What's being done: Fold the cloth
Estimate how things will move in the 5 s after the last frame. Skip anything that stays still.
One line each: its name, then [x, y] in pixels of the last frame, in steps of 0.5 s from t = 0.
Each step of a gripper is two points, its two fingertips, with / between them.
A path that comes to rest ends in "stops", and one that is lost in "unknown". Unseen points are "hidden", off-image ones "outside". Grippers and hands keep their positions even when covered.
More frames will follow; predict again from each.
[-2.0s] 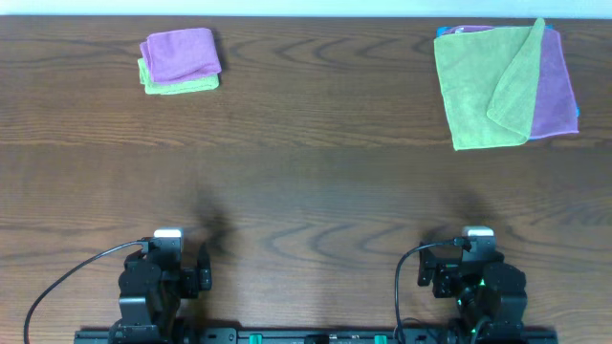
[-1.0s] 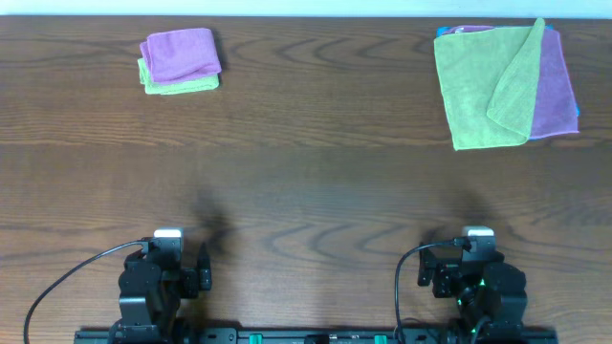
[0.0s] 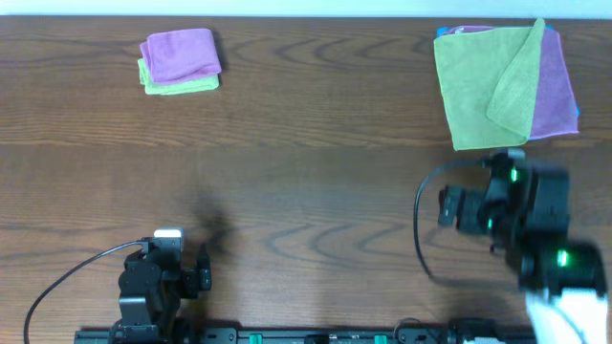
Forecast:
purple cloth with white tag: [510, 83] [510, 83] [510, 83] [510, 83] [510, 83] [510, 83] [510, 83] [510, 83] [510, 83] [508, 84] [498, 89]
robot's right gripper: [441, 196]/[493, 202] [443, 129]/[493, 137] [436, 114]/[482, 117] [429, 121]/[470, 122] [444, 135]/[478, 135] [455, 139]/[486, 140] [449, 145]/[479, 146] [447, 144]/[473, 146] [451, 142]/[466, 143] [458, 143]/[458, 143] [429, 145]/[429, 145]

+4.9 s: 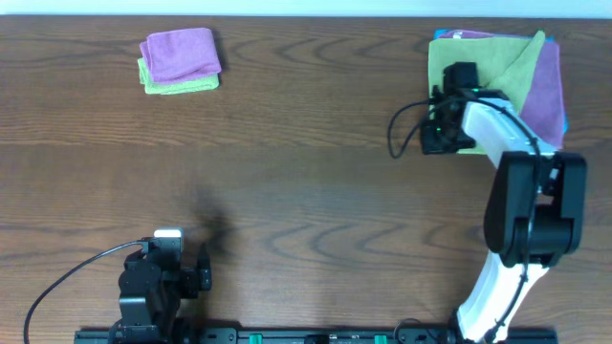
green cloth: [480, 92] [473, 98] [430, 118] [354, 152] [329, 163] [327, 164] [327, 164] [327, 164] [327, 164] [327, 164] [334, 172]
robot's right gripper: [436, 146]/[436, 146] [425, 150]/[425, 150] [370, 160]/[370, 160] [285, 192]/[285, 192] [244, 229]/[261, 213] [283, 196]/[303, 189] [291, 198]/[309, 197] [296, 192]/[312, 192] [310, 186]/[310, 186] [326, 198]/[326, 198] [379, 218]/[379, 218]

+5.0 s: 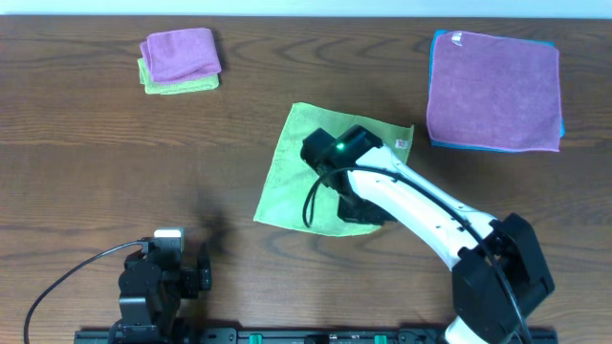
green cloth: [334, 172] [342, 183] stops
robot's left gripper: [155, 244]/[203, 245] [155, 244]/[203, 245] [155, 244]/[203, 245] [155, 244]/[203, 245] [164, 235]/[211, 238] [191, 204]/[233, 202] [224, 208]/[255, 186] [245, 211]/[268, 185] [268, 216]/[293, 191] [277, 216]/[290, 206] [280, 215]/[281, 215]
robot's right gripper: [379, 218]/[379, 218] [396, 247]/[397, 247] [406, 254]/[421, 257] [404, 243]/[425, 248] [395, 252]/[414, 255] [394, 251]/[413, 255] [399, 253]/[414, 260] [399, 246]/[414, 255] [399, 245]/[415, 254] [397, 248]/[414, 259] [403, 245]/[422, 257]

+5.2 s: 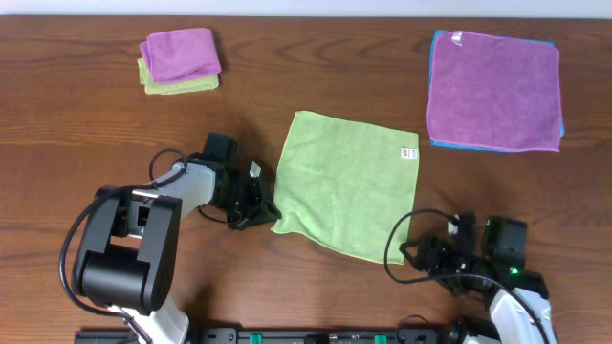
green cloth: [345, 185] [346, 186] [346, 187] [347, 189] [344, 189] [346, 178] [350, 162] [350, 155] [349, 150] stops
robot's left gripper: [280, 217]/[280, 217] [281, 220]/[281, 219] [282, 220]/[282, 219] [282, 221]/[283, 221] [279, 234]/[280, 233] [280, 195]/[281, 195] [285, 157]/[286, 156] [288, 128]/[288, 127] [289, 129]/[289, 128] [269, 133]/[286, 115] [286, 109]/[286, 108]
robot's right gripper: [402, 247]/[420, 259] [399, 246]/[411, 259] [396, 240]/[405, 251] [394, 247]/[394, 247] [395, 244]/[395, 244] [407, 217]/[407, 217] [415, 179]/[415, 179] [409, 148]/[409, 148] [410, 142]/[411, 142] [405, 137]/[421, 145] [417, 138]/[436, 151]

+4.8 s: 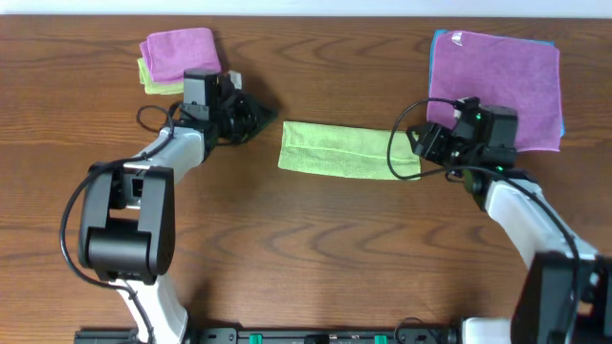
green cloth: [349, 150] [349, 150] [349, 151] [349, 151] [348, 150] [345, 147] [333, 143] [322, 141] [315, 144] stops
robot's left gripper: [276, 113]/[277, 112] [305, 130]/[305, 130] [296, 141]/[297, 140] [295, 145]/[296, 145] [295, 146]/[295, 145] [294, 144]/[295, 144] [294, 144]/[295, 144] [293, 145]/[294, 144] [274, 132]/[274, 132] [257, 113]/[257, 113] [243, 111]/[243, 111]
robot's right gripper: [410, 130]/[429, 139] [420, 142]/[440, 158] [408, 149]/[427, 165] [398, 148]/[417, 162] [402, 146]/[404, 147] [401, 131]/[401, 131] [369, 119]/[369, 119] [334, 113]/[334, 113] [313, 127]/[313, 127] [306, 127]/[306, 127] [283, 136]/[303, 136]

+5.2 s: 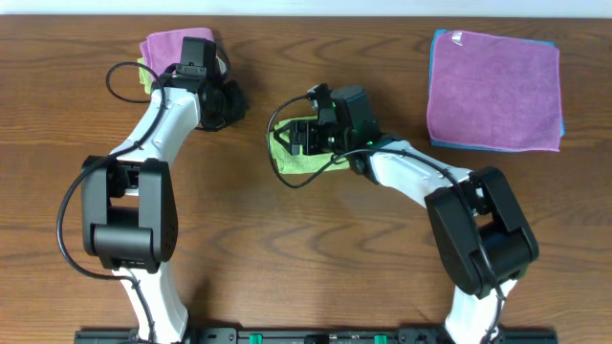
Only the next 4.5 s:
green cloth: [309, 144] [309, 144] [309, 144] [309, 144] [309, 144] [309, 144] [310, 144] [314, 143] [317, 141] [320, 139]
robot's left gripper: [243, 111]/[243, 111] [222, 127]/[239, 117] [224, 137]/[253, 116] [234, 151]/[263, 127] [266, 171]/[294, 150] [274, 165]/[302, 145] [276, 165]/[303, 145] [280, 162]/[307, 143] [293, 153]/[303, 146] [300, 146]/[301, 145]
robot's right gripper: [275, 135]/[300, 134] [303, 119]/[335, 122] [361, 139]/[399, 137] [410, 200]/[451, 197] [410, 220]/[450, 221] stops

